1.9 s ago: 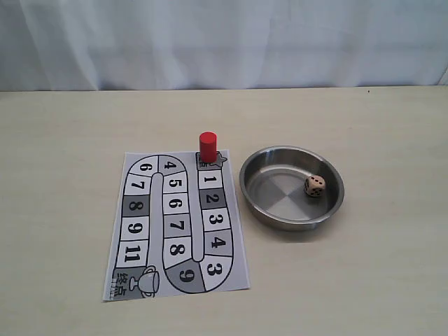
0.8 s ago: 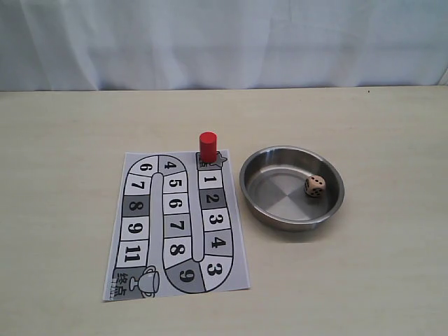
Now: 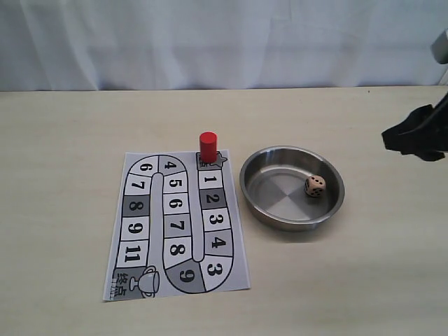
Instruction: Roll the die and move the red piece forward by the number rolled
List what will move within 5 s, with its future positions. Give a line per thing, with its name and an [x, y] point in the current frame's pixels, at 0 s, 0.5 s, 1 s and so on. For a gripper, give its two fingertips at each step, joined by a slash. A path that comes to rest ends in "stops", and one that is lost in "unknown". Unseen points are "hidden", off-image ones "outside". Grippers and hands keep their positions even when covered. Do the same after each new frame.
wooden die: [315, 186] [315, 186] [315, 186] hidden [315, 186] [315, 188] hidden [359, 159] [435, 203] [411, 230] [387, 257]
robot's right gripper: [386, 138]/[419, 127] [322, 156]/[342, 136] [303, 174]/[317, 155] [302, 190]/[307, 167] [306, 194]/[309, 171] [314, 202]/[315, 179] [298, 190]/[303, 175] [358, 168]/[381, 162] [428, 207]/outside [338, 217]/[384, 208] [348, 223]/[395, 209]

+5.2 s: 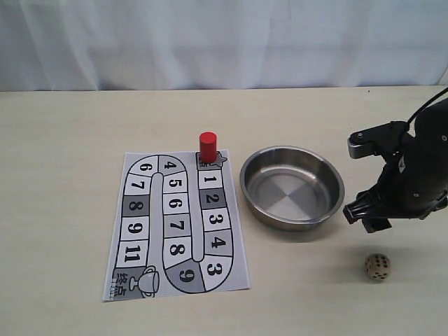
robot's right gripper: [368, 226]/[407, 213] [406, 231]/[409, 230] [409, 281]/[412, 280] [404, 293]/[407, 291] [405, 292]/[408, 291] [415, 288]/[418, 287] [403, 258]/[405, 258] [322, 203]/[351, 200] [216, 151]/[248, 144] [198, 123]/[228, 117] [196, 136]/[225, 129]

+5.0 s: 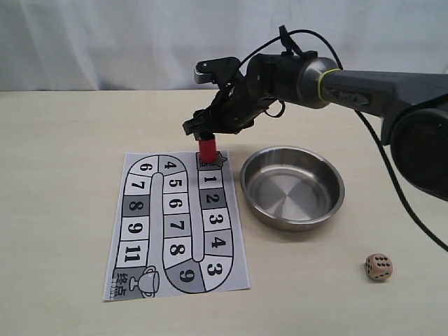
red cylindrical game piece: [208, 148] [207, 148] [207, 148] [206, 148] [202, 152] [201, 160] [204, 159] [205, 169] [207, 186] [210, 187] [218, 207]
robot's right gripper: [196, 136]/[225, 129] [187, 142]/[216, 133] [192, 145]/[213, 139] [194, 147]/[212, 141] [186, 144]/[205, 137] [186, 160]/[205, 152] [192, 167]/[210, 159] [200, 174]/[219, 165] [192, 188]/[211, 178] [195, 189]/[214, 179] [202, 209]/[222, 197]

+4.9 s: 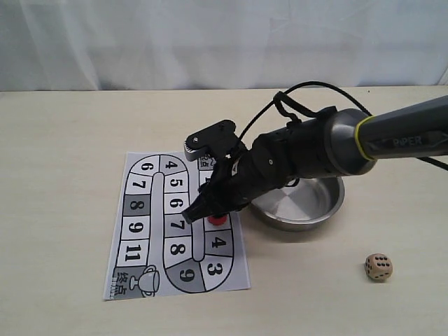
red cylindrical game piece: [217, 208] [217, 201] [216, 193] hidden hidden hidden hidden hidden [200, 242] [187, 247] [182, 252]
robot's right gripper: [202, 209]/[221, 197] [202, 209]/[222, 197] [201, 200]/[221, 189] [196, 218]/[217, 203] [198, 231]/[218, 218] [193, 225]/[214, 210] [191, 257]/[212, 239] [192, 259]/[212, 242] [186, 247]/[207, 230] [166, 259]/[187, 239] [164, 261]/[185, 242]

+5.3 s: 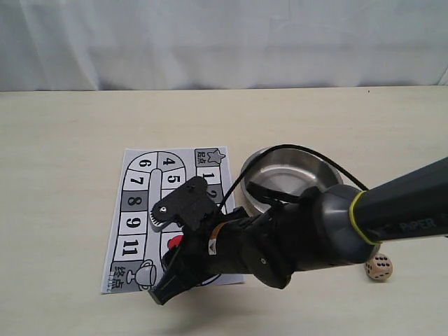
robot's right gripper: [163, 266]/[188, 244] [153, 254]/[186, 226] [180, 224]/[214, 206] [254, 180]/[258, 179] [334, 169]/[336, 169] [358, 165]/[361, 165] [364, 174]/[367, 174] [394, 147]/[398, 147] outside outside outside

